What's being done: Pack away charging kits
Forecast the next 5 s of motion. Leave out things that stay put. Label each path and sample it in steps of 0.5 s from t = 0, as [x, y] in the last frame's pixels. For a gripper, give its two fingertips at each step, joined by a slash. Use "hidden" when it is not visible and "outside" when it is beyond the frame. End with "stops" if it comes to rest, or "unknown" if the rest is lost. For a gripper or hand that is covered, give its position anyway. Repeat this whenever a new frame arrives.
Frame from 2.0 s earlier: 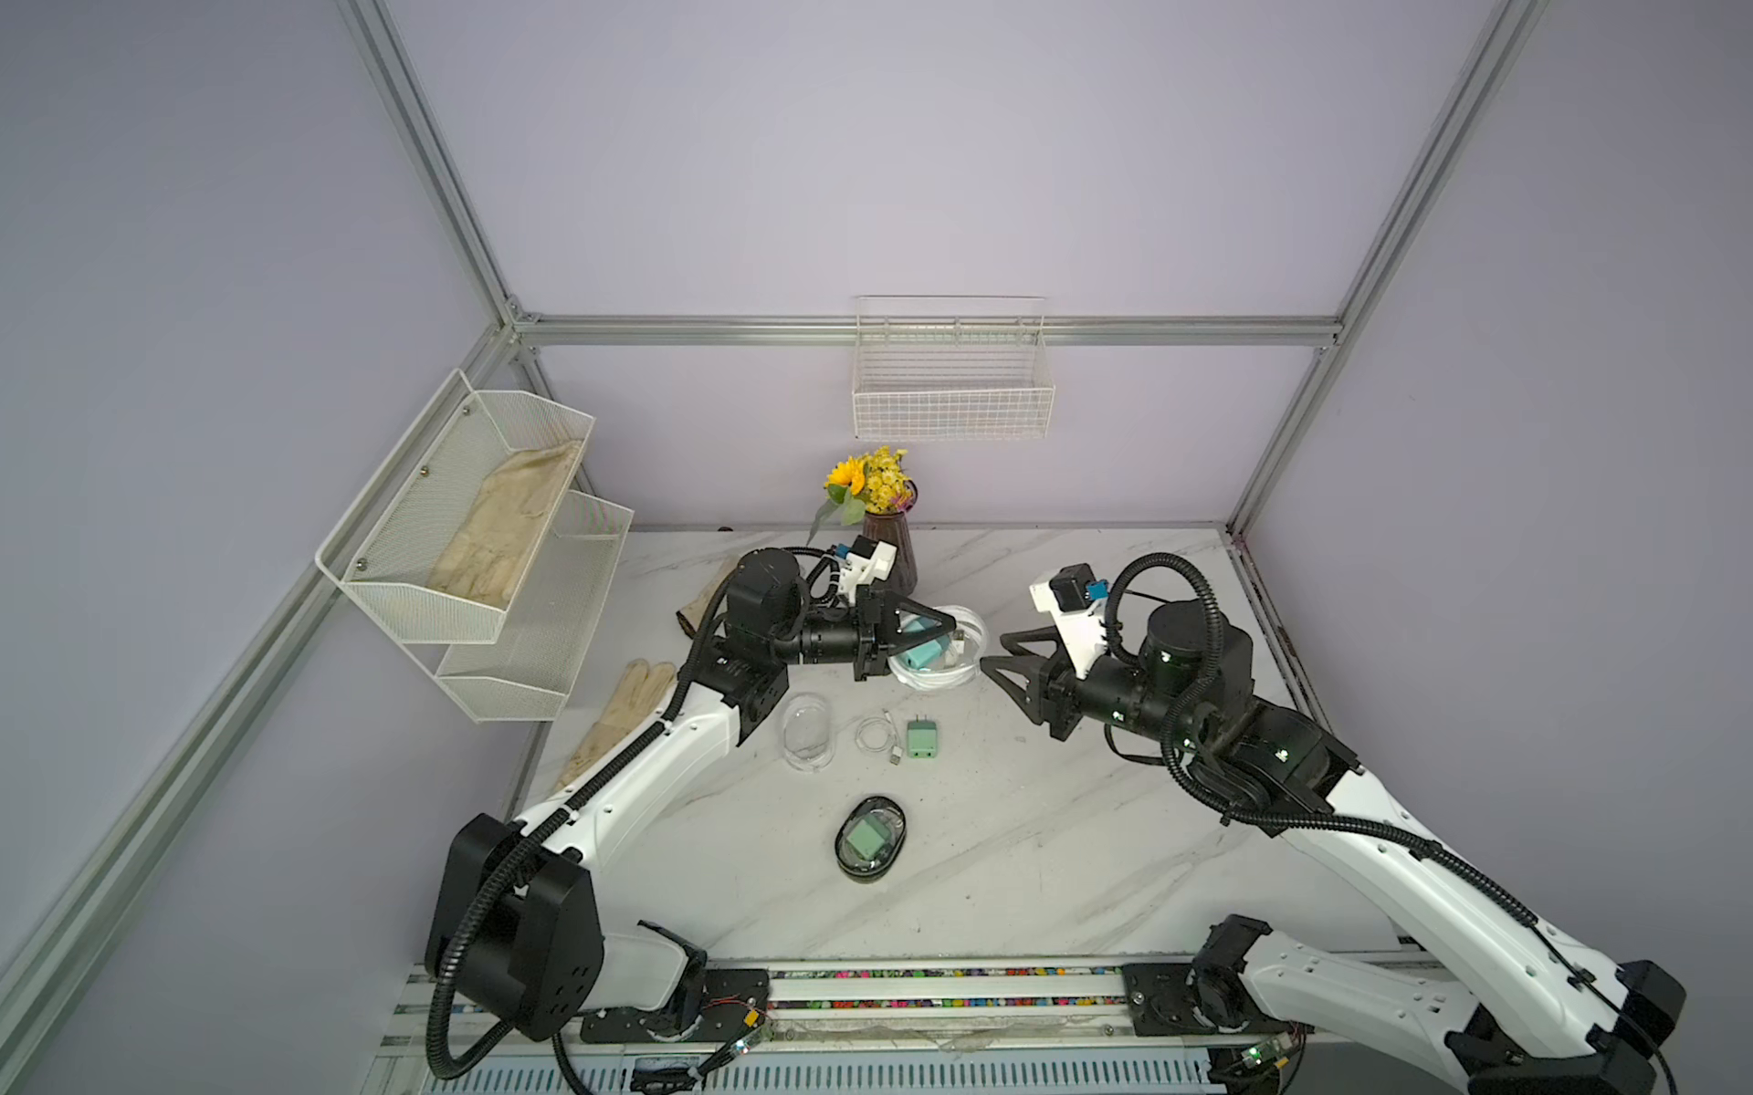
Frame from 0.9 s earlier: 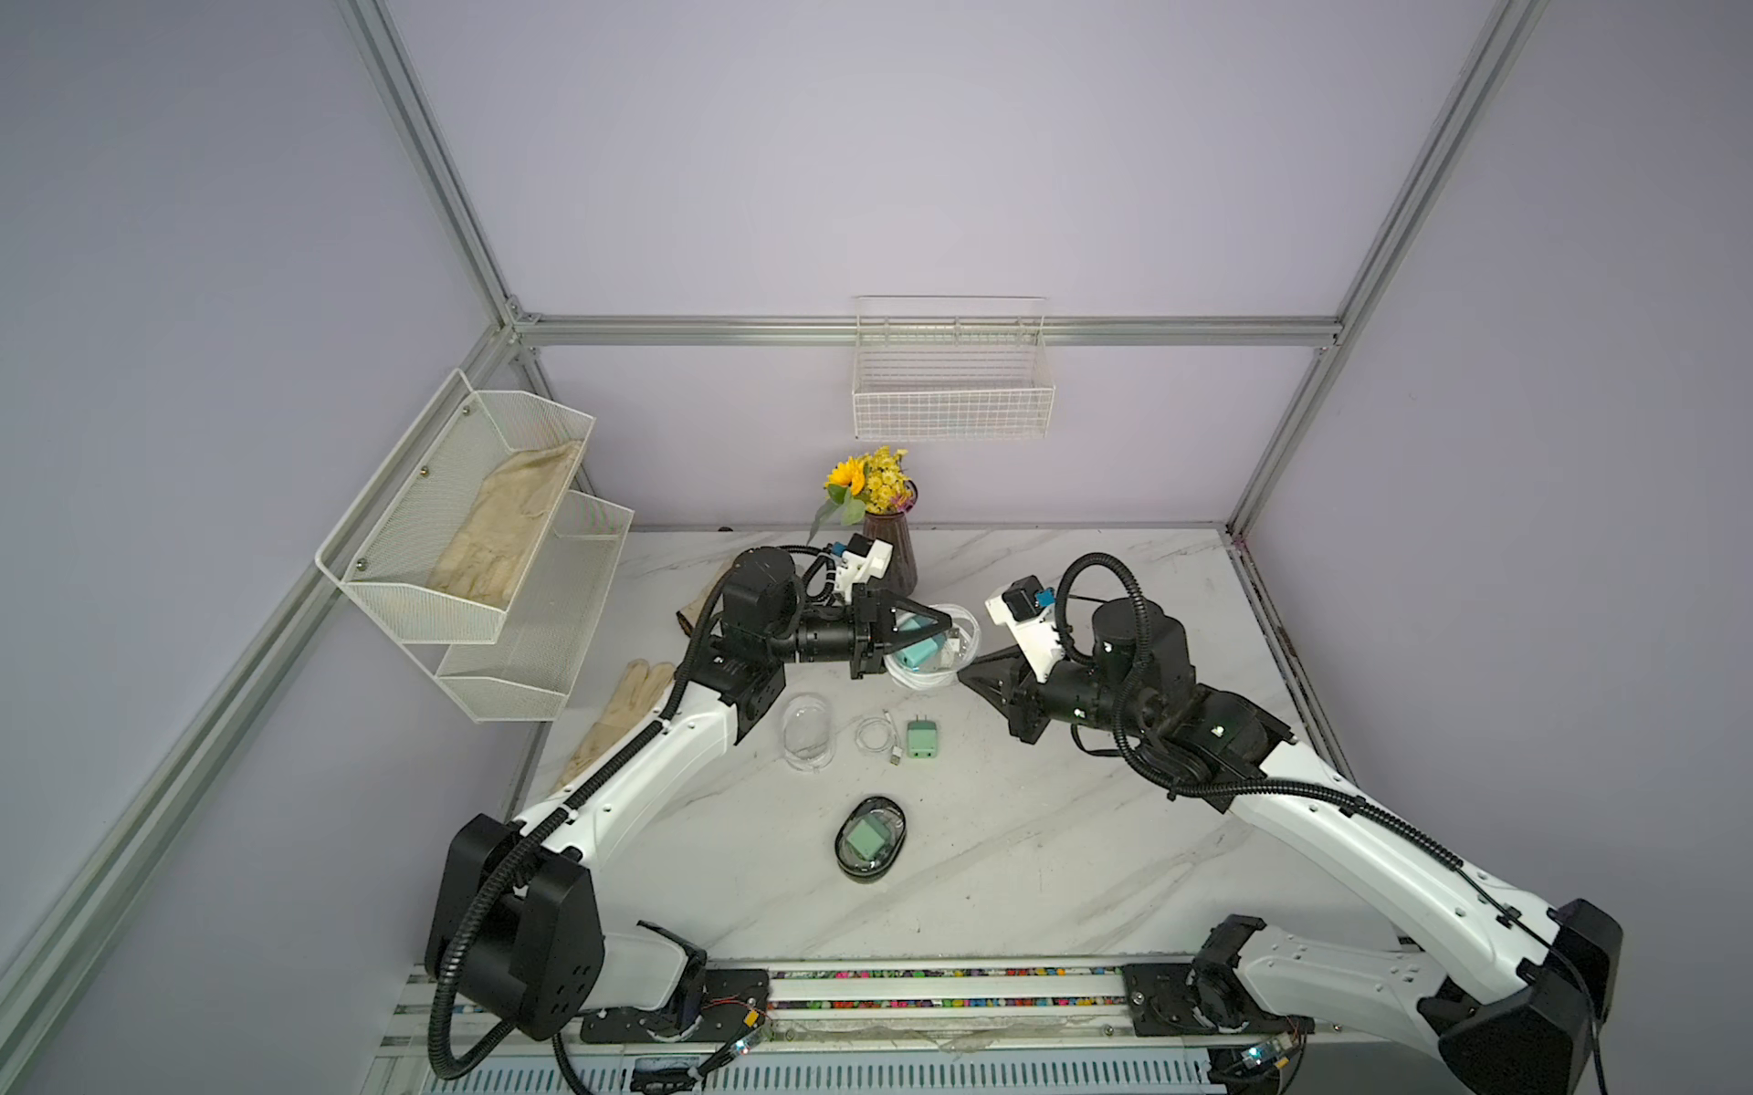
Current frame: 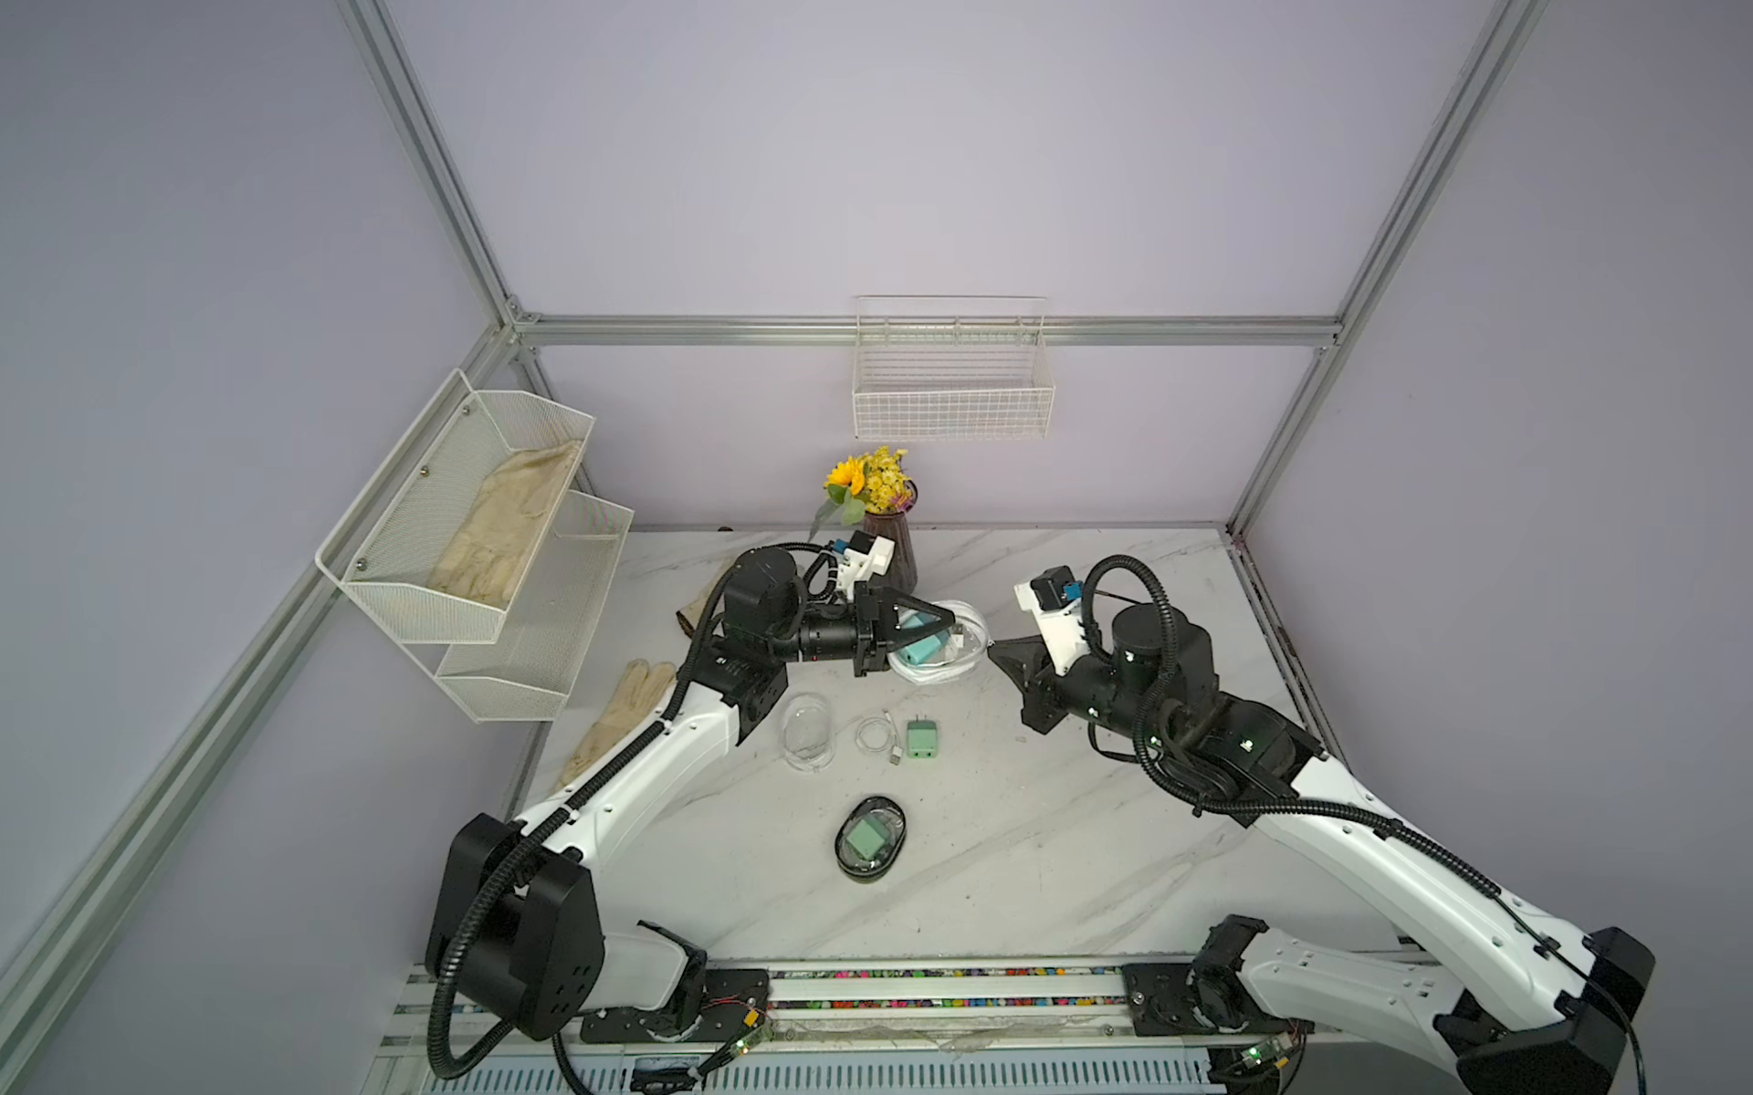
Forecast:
clear pouch with teal charger: [939, 641] [934, 665] [938, 720] [943, 748] [943, 757] [940, 758] [942, 754] [938, 751] [957, 703] [986, 632] [994, 621]
robot's left gripper: [948, 633]/[952, 622] [944, 652]/[950, 649] [947, 699]/[950, 700] [963, 737]/[965, 740] [962, 738]/[964, 743] [960, 741]/[963, 746] [963, 736]/[966, 740] [962, 737]/[966, 741] [935, 669]/[951, 686] [968, 642]/[986, 653] [979, 627]/[999, 630]
robot's right gripper: [992, 648]/[992, 648] [987, 656]/[987, 656] [981, 689]/[1016, 653] [984, 708]/[1004, 683] [989, 730]/[1001, 707] [994, 736]/[999, 711] [984, 756]/[981, 735] [972, 748]/[972, 748] [986, 710]/[986, 709] [1015, 660]/[1015, 660] [1019, 650]/[1019, 650]

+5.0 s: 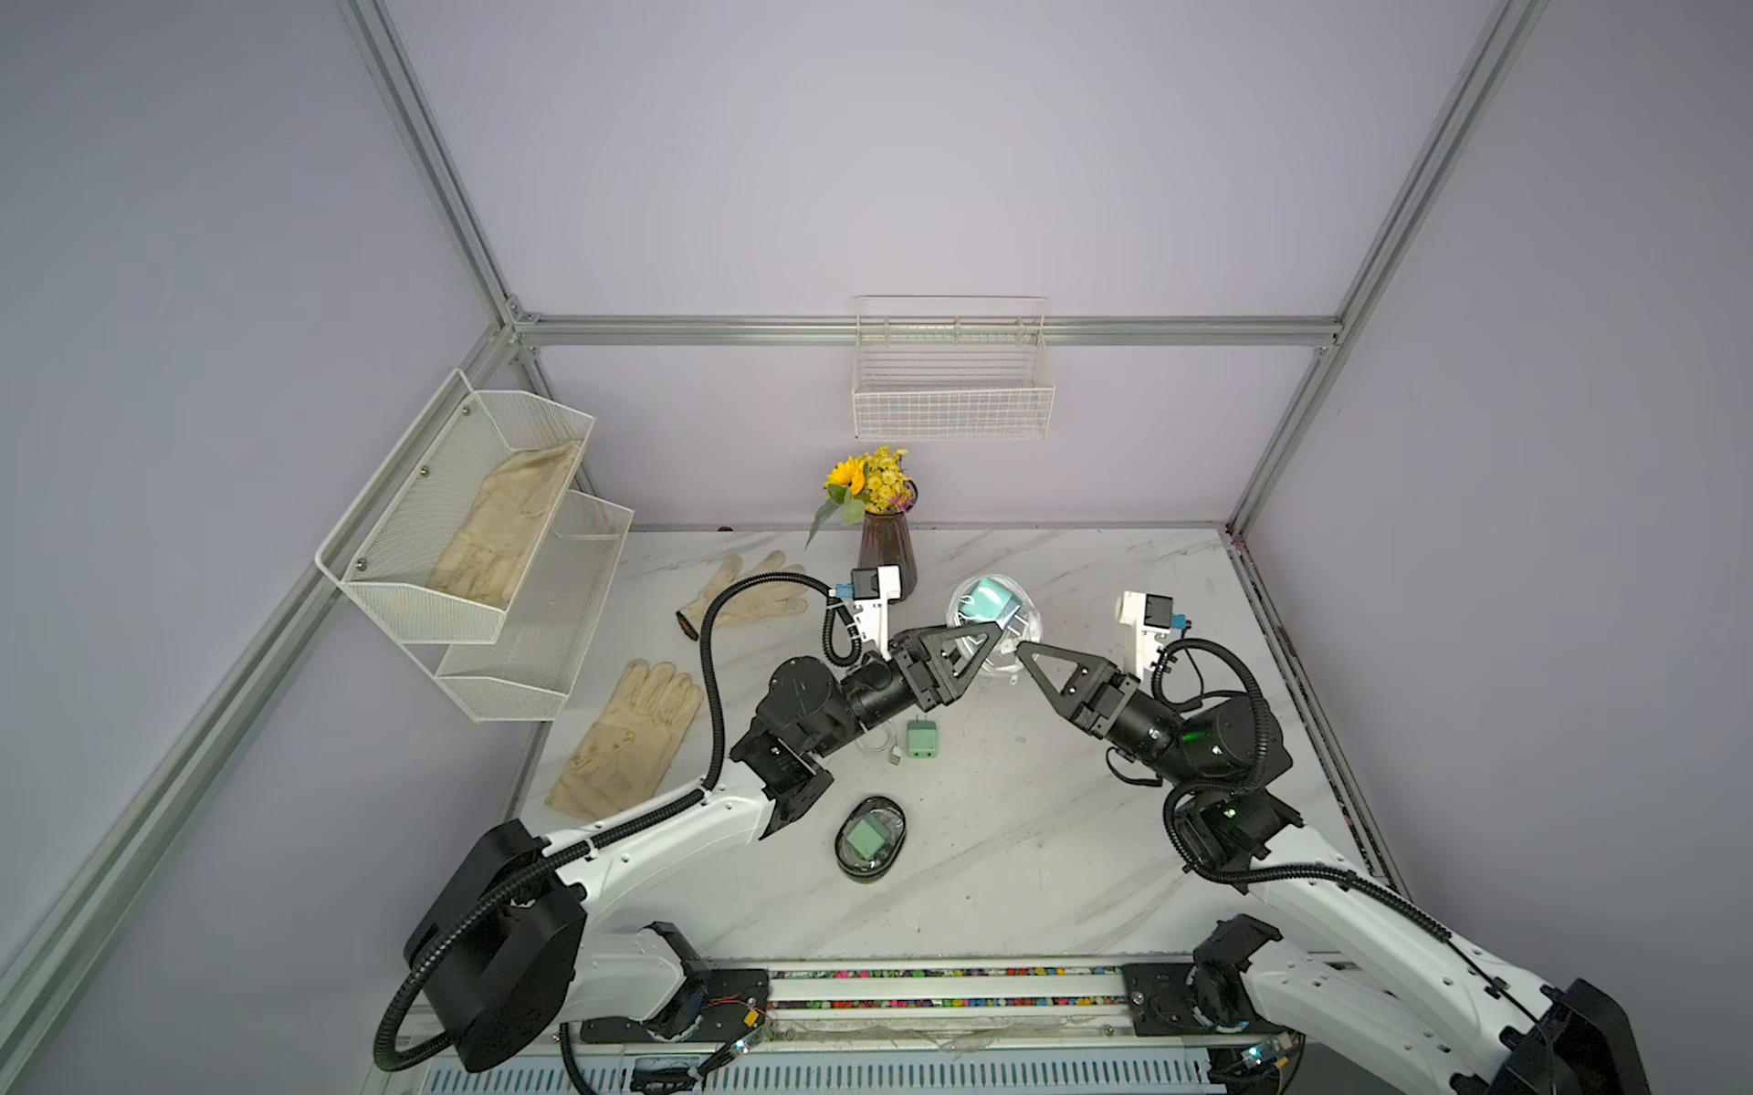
clear pouch with teal charger: [994, 621] [983, 632] [981, 638] [948, 610] [937, 621] [934, 623] stops
robot's left gripper: [979, 627]/[999, 630] [989, 630]/[1003, 630] [991, 621]/[999, 619] [958, 597]/[963, 592] [946, 614]/[951, 603] [944, 615]/[949, 603] [945, 613]/[950, 601] [942, 612]/[947, 600] [924, 615]/[930, 602] stops
robot's right gripper: [1019, 650]/[1019, 650] [1009, 657]/[1009, 657] [1003, 661]/[1003, 662] [1009, 655]/[1015, 654] [954, 679]/[968, 669] [960, 671]/[973, 663] [949, 674]/[960, 668] [953, 667]/[953, 667] [973, 662]/[973, 662] [929, 678]/[944, 668] [923, 669]/[937, 662]

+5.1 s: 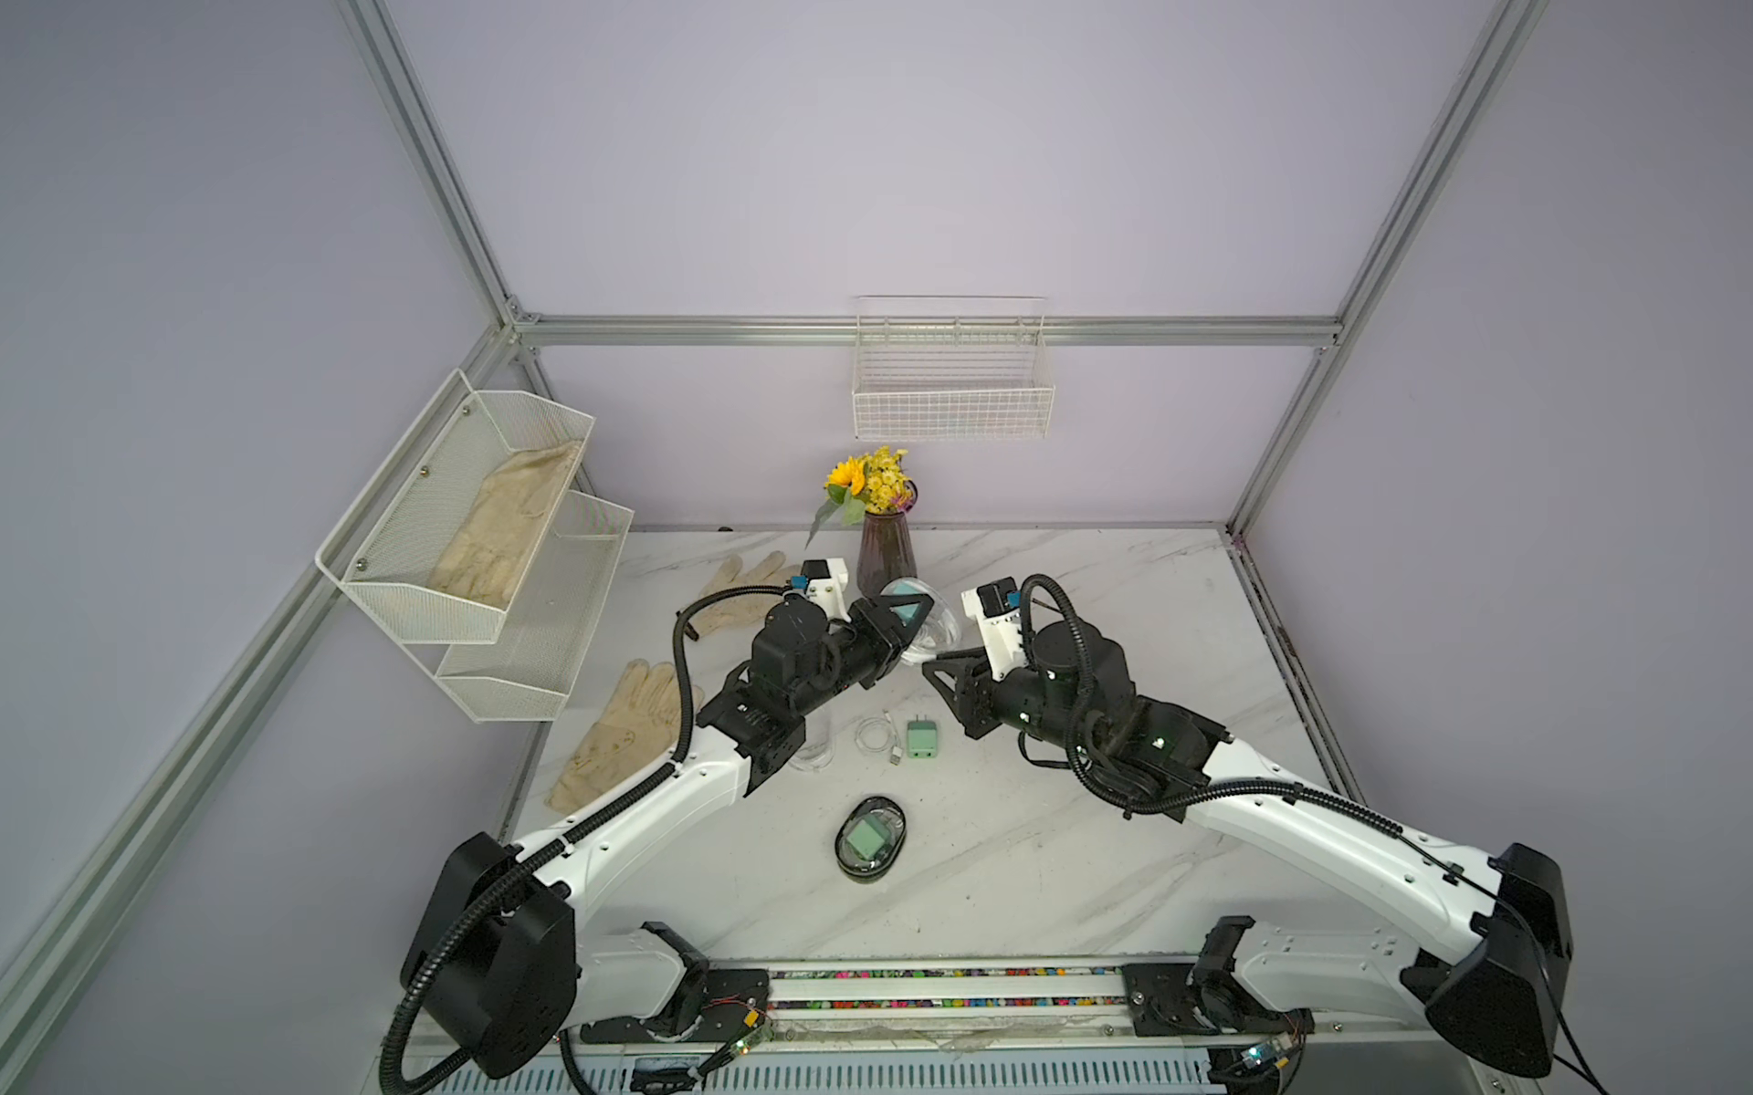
clear pouch with teal charger: [920, 621] [920, 624] [919, 624] [918, 624] [916, 623] [911, 615] [909, 619] [908, 625] [932, 654] [1020, 714] [1051, 732]
robot's left gripper: [923, 615]/[931, 603] [923, 618]/[932, 606] [923, 618]/[931, 606] [922, 617]/[931, 606] [920, 615]/[928, 603] [915, 607]/[924, 597] [922, 612]/[928, 605] [927, 623]/[931, 621] [919, 628]/[929, 625] [1021, 723]/[1037, 720] [1046, 731]/[1071, 726]
robot's right gripper: [925, 666]/[938, 660] [945, 666]/[958, 662] [933, 672]/[948, 666] [930, 670]/[936, 667] [945, 668]/[945, 668] [947, 661]/[947, 661] [951, 653]/[951, 653] [950, 654]/[950, 654] [969, 647]/[992, 632] [1001, 623]/[1066, 599] [1009, 641]/[1070, 619]

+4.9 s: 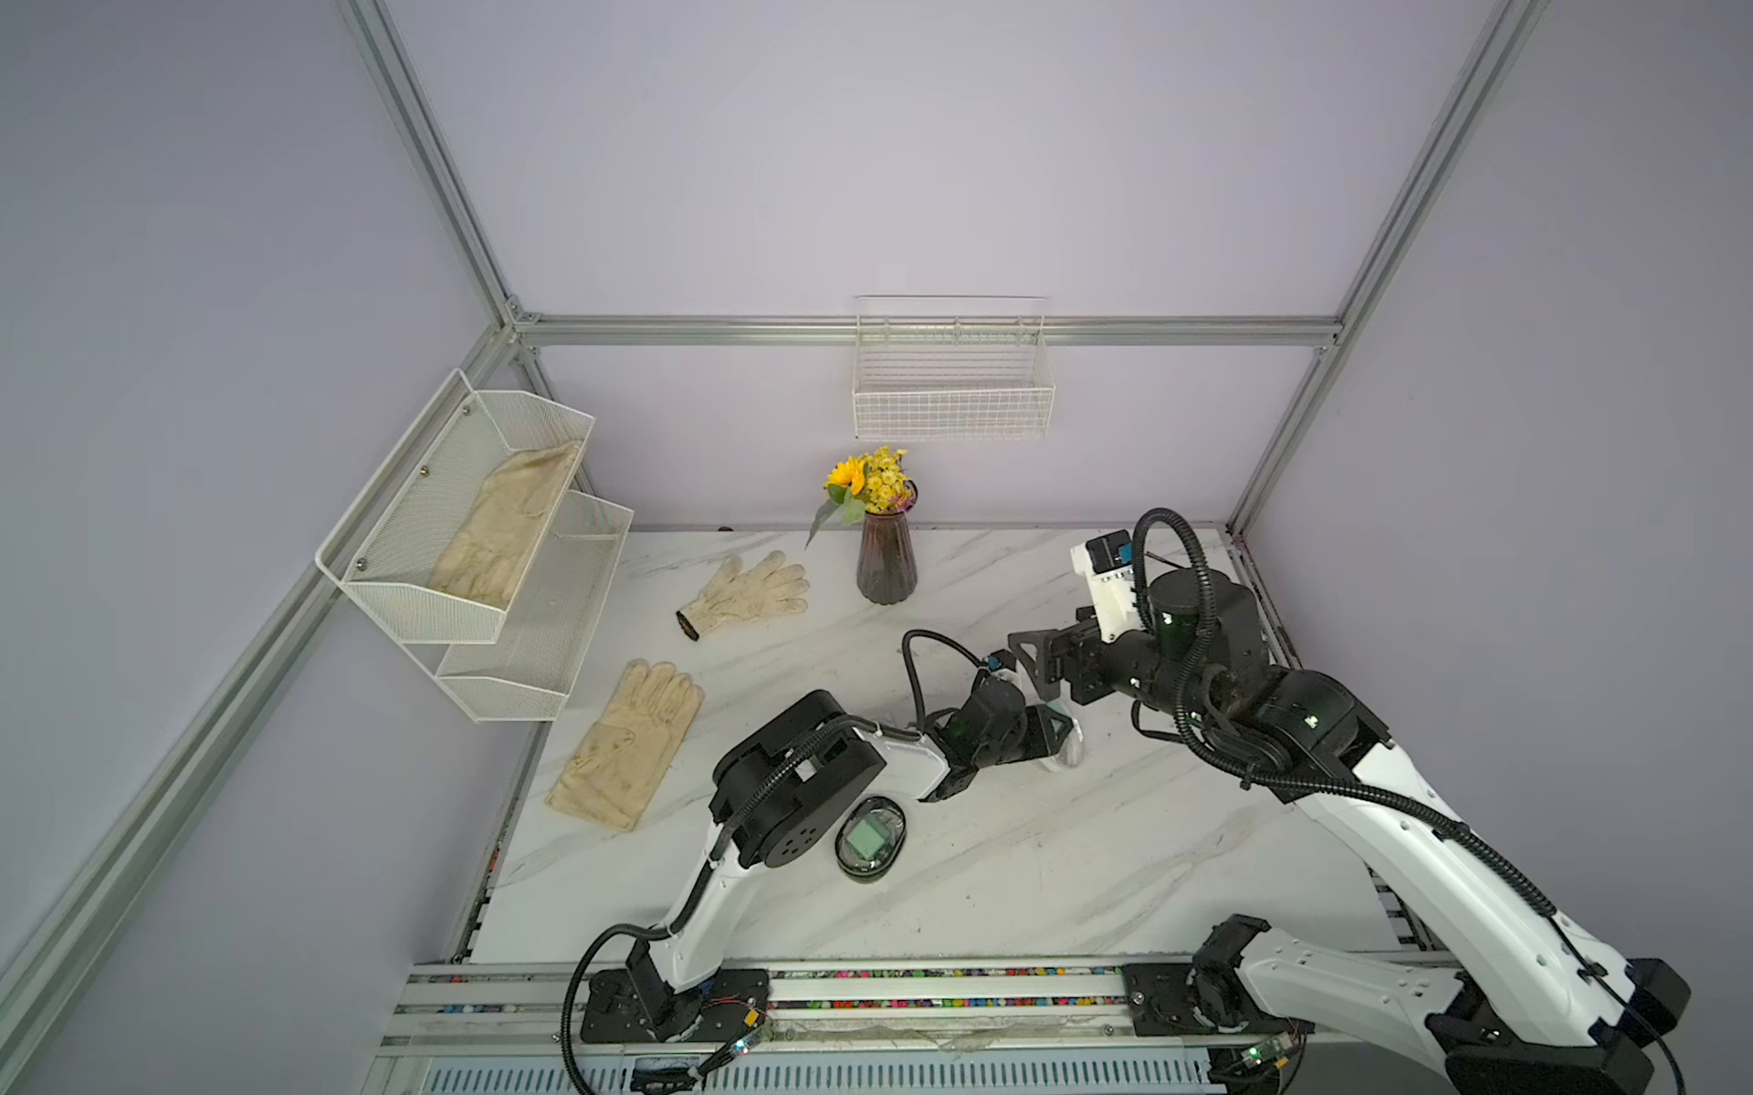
robot's left gripper: [1054, 726]/[1069, 723] [995, 715]/[1045, 710] [856, 700]/[912, 701] [790, 734]/[841, 740] [803, 722]/[820, 724] [808, 712]/[809, 712] [824, 708]/[825, 708] [814, 730]/[846, 734] [802, 724]/[837, 732] [786, 715]/[826, 723] [793, 726]/[809, 728]
robot's right gripper: [1012, 637]/[1074, 616] [996, 638]/[1056, 616] [940, 617]/[995, 598] [912, 611]/[961, 593] [910, 611]/[955, 594] [905, 616]/[943, 603] [886, 659]/[915, 649] [900, 667]/[930, 656] stops

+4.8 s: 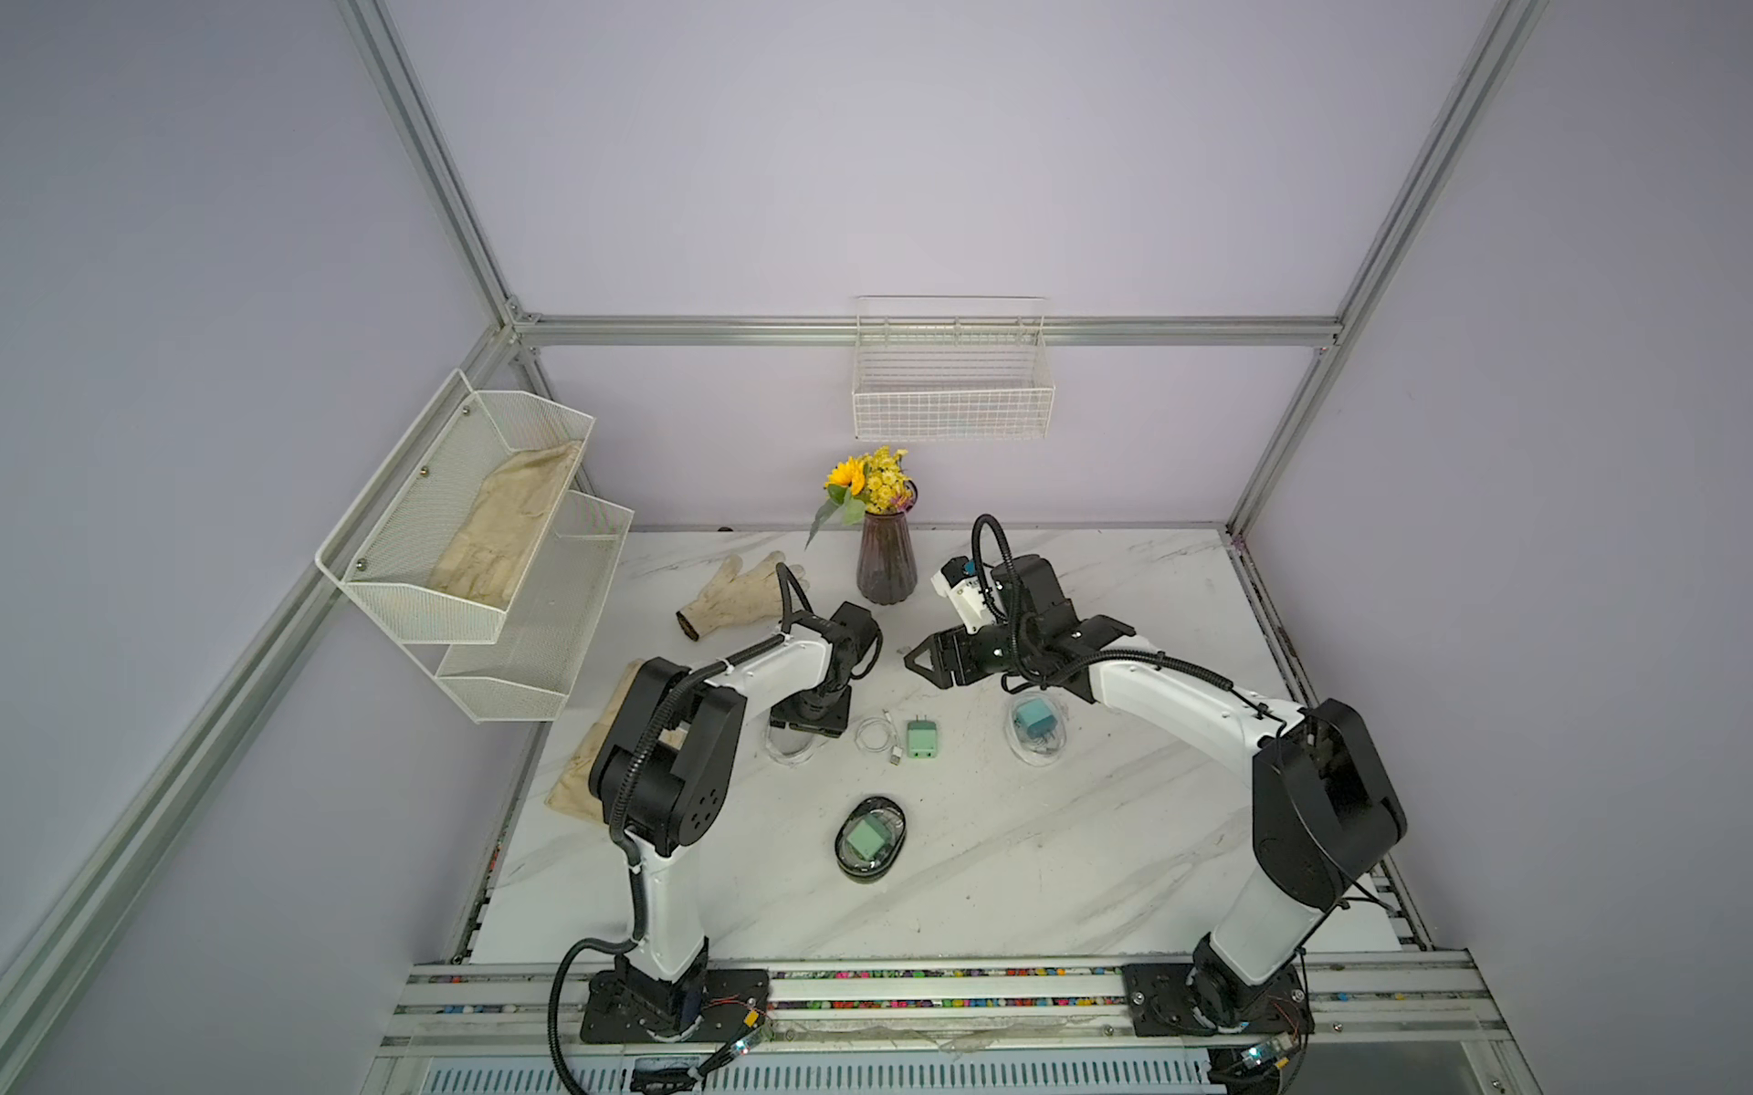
clear plastic pouch: [789, 728] [786, 731] [805, 738] [815, 741] [824, 738] stops
robot's left gripper: [783, 723]/[818, 729] [803, 726]/[811, 726] [827, 730]/[828, 730] [832, 730]/[833, 730] [838, 730]/[839, 730] [841, 718]/[842, 718] [844, 718]/[846, 717] [850, 711]/[852, 710] [854, 720]/[857, 718] [860, 724]/[863, 722] [843, 721]/[843, 721]
robot's right gripper: [906, 661]/[936, 651] [902, 656]/[931, 646] [862, 718]/[881, 710] [872, 727]/[892, 719] [871, 732]/[894, 723] [878, 738]/[879, 738] [899, 710]/[900, 709] [883, 715]/[884, 714] [883, 731]/[884, 731] [862, 724]/[862, 724] [849, 718]/[850, 718]

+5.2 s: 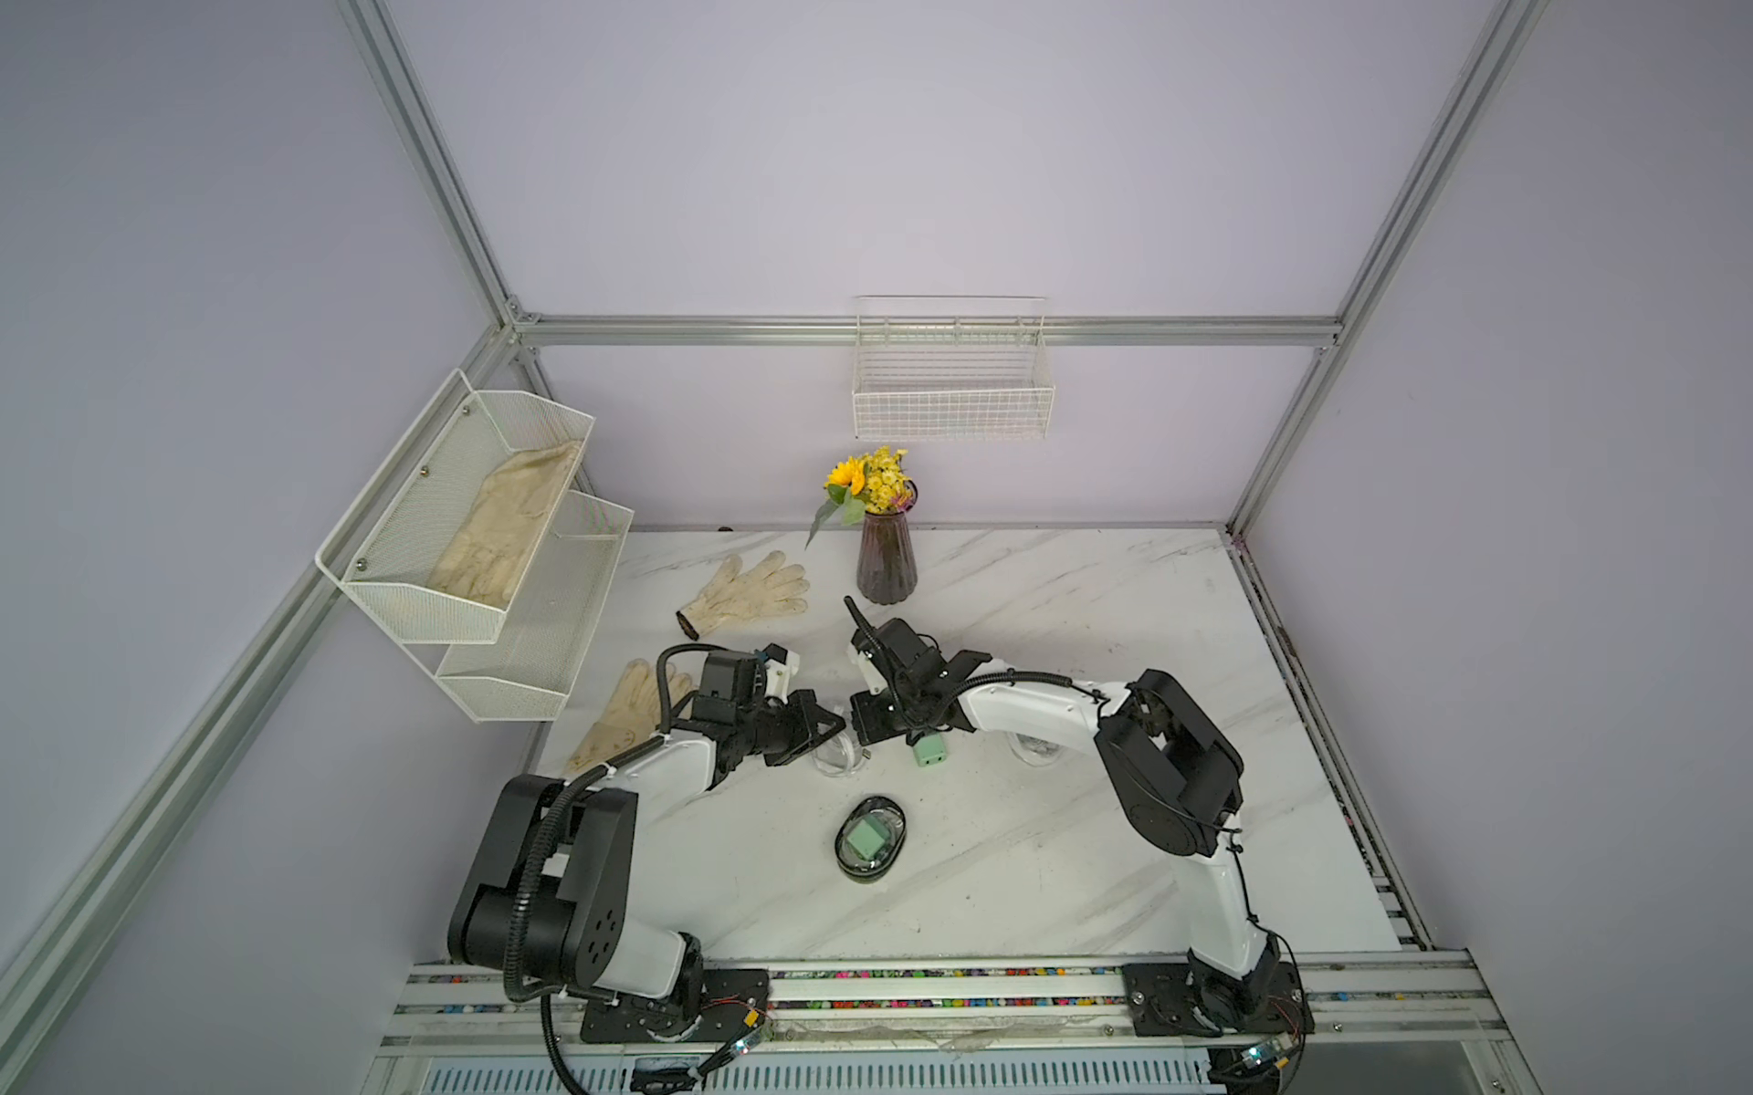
clear plastic pouch: [833, 745] [833, 742] [828, 747] [831, 745] [813, 769] [831, 751] [864, 726] [868, 730] [864, 734] stops
coiled white cable: [852, 742] [849, 742] [854, 744] [854, 741] [850, 749] [857, 744] [885, 726] [877, 735] [869, 740] [861, 743] [854, 746]
robot's left gripper: [842, 725]/[843, 725] [851, 724]/[851, 724] [834, 730]/[834, 730] [849, 721]/[850, 721] [826, 752]/[827, 751] [843, 741]/[843, 740] [879, 707]/[879, 707] [880, 712]/[880, 712] [878, 720]/[878, 719] [871, 723]/[871, 722] [865, 729]/[865, 729]
robot's right gripper: [854, 725]/[854, 724] [849, 723]/[850, 723] [854, 728]/[855, 727] [855, 723]/[856, 723] [848, 737]/[848, 737] [857, 725]/[858, 724] [889, 702]/[890, 702] [879, 724]/[880, 724] [879, 715]/[880, 715] [875, 713]/[895, 712] [904, 710]/[949, 710]

